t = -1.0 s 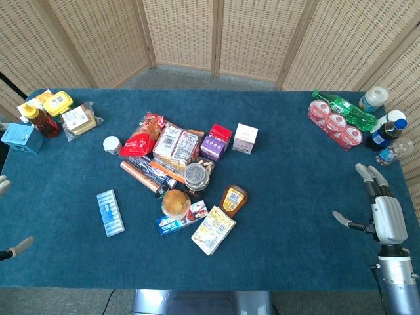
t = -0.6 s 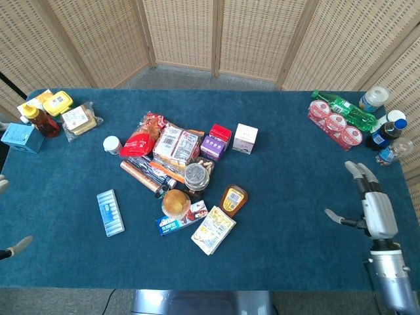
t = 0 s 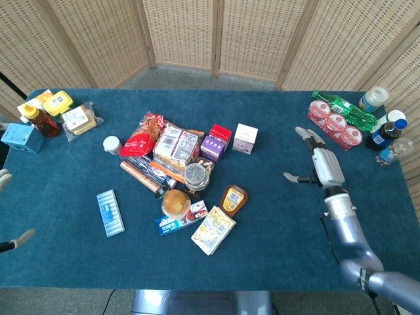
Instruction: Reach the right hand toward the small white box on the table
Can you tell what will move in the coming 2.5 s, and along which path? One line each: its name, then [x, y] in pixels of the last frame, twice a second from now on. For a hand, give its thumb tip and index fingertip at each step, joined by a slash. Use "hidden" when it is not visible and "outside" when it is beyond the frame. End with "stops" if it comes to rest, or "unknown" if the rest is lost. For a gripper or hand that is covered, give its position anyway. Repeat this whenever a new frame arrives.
small white box: [245, 138] [245, 138] [245, 138] [244, 140] [247, 145] [259, 149]
right robot hand: [284, 173]/[296, 128] [259, 159]/[268, 117] [249, 150]/[257, 108] [244, 150]/[250, 117] [247, 154]/[249, 131] [258, 161]/[260, 134]

